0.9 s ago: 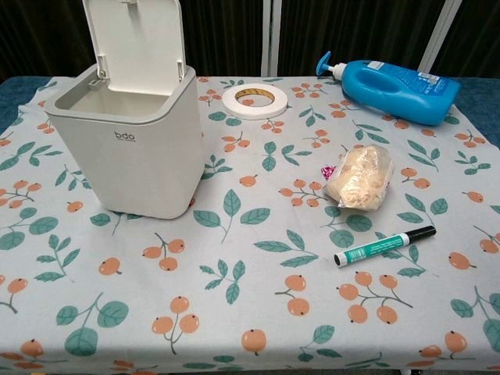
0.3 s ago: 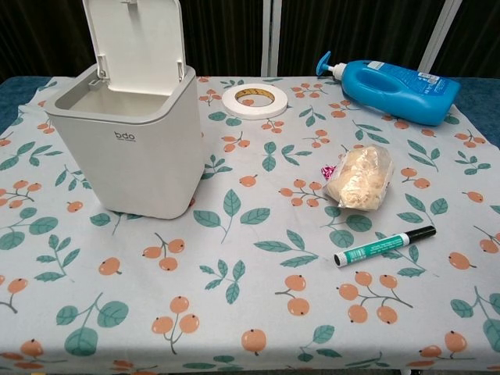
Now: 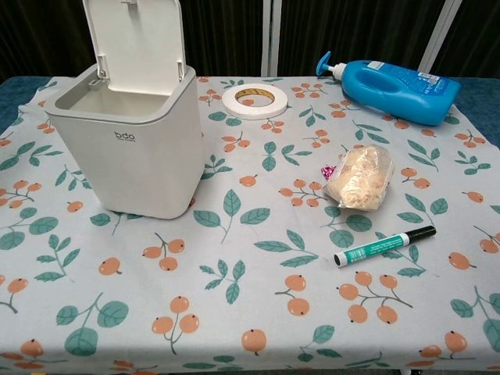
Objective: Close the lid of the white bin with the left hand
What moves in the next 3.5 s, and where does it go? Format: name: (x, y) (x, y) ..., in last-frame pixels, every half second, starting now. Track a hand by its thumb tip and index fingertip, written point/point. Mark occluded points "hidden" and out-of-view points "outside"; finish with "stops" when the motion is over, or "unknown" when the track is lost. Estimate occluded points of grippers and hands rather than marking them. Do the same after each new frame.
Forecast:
white bin lid: (137, 41) (137, 41) (137, 41) (124, 61) (119, 80) (122, 90) stops
left black robot hand: outside (26, 8)/(51, 0) (61, 1)/(102, 0) (61, 45)/(110, 42) (65, 89)/(116, 79) (70, 121)/(118, 100) (40, 87)/(91, 58) outside

